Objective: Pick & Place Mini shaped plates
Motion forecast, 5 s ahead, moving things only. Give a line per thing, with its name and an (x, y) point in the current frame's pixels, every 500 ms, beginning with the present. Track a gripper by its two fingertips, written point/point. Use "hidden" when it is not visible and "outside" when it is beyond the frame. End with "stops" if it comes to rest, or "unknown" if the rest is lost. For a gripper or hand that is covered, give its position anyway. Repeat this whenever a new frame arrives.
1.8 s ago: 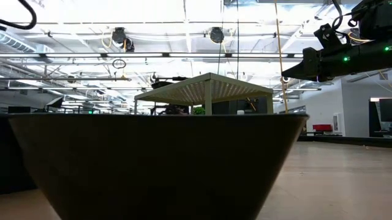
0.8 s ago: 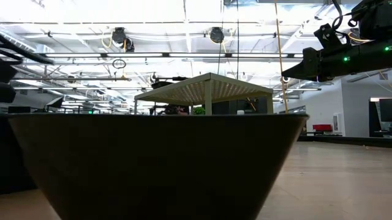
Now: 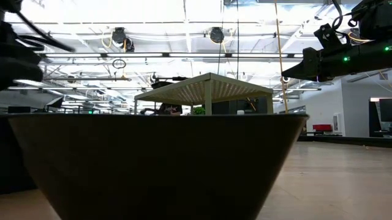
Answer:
small black oval dish: hidden hidden hidden hidden hidden (124, 54) (151, 45) (162, 58) (168, 70) (168, 76) (167, 79)
robot's left gripper: outside outside outside outside outside (92, 55)/(92, 55) (140, 42)/(140, 42) (148, 59)/(148, 59) (156, 70)/(156, 70) (156, 75)/(156, 75) (155, 76)/(156, 75)

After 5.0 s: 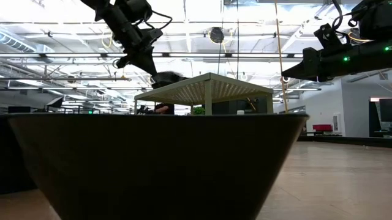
robot's left gripper: (155, 76)/(156, 75) (152, 73)/(156, 71) (114, 65)/(123, 55) (40, 77)/(58, 67) outside/(7, 131) outside/(7, 135) outside outside (8, 110)/(9, 110) (111, 37)/(111, 37) (146, 52)/(146, 52)

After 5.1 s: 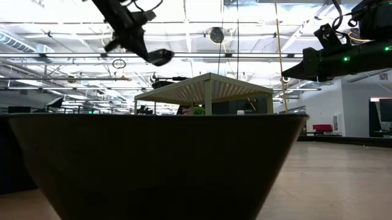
small black oval dish: (160, 57) (167, 81) (164, 85) stops
robot's left gripper: (148, 60)/(148, 60) (156, 83)/(157, 83) (155, 80)/(158, 78) (147, 36)/(150, 31) (51, 61)/(73, 59) outside/(24, 120) (10, 139)/(34, 141) (19, 139)/(43, 140) (29, 139)/(33, 139) (93, 70)/(94, 70) outside

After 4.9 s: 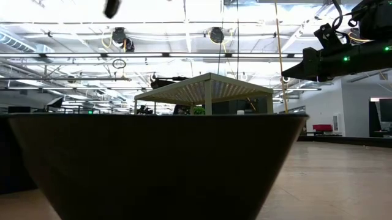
robot's left gripper: outside (193, 42)/(194, 42) (192, 70)/(192, 70) (188, 74)/(188, 74) (186, 73)/(191, 68) (168, 29)/(175, 14) (115, 76)/(123, 66) (88, 118)/(103, 118) (90, 128)/(103, 129) (80, 146)/(94, 147) (86, 146)/(95, 147)

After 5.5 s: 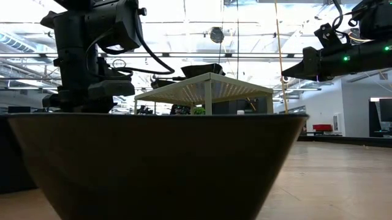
black square dish: hidden hidden (137, 85) (184, 24) (194, 38) (203, 52) (206, 71) stops
black square dish: (18, 153) (18, 153) (18, 153) (18, 153) (18, 153) (18, 153) (18, 153) (18, 153) (18, 153) (18, 153) (32, 129)
robot's left gripper: (88, 146)/(94, 147) (96, 139)/(96, 139) (122, 91)/(122, 91) (184, 31)/(184, 30) (196, 52)/(196, 51) (193, 59)/(194, 59) (190, 62)/(195, 57) (195, 39)/(202, 25) (77, 6)/outside (8, 115)/(8, 105) outside

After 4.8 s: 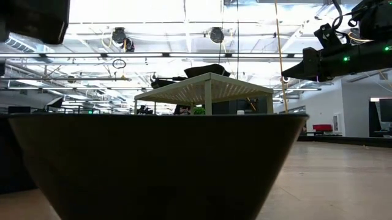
black square dish: (18, 153) (51, 93) (84, 33) (140, 11) (173, 33) (206, 54) (206, 70) stops
robot's left gripper: outside outside (35, 85)/(35, 84) (155, 20)/(155, 19) (204, 38)/(204, 38) (195, 58)/(195, 57) (192, 59)/(196, 56) (200, 45)/(206, 35) (174, 81)/(182, 75) (162, 141)/(170, 140) (162, 138)/(170, 136)

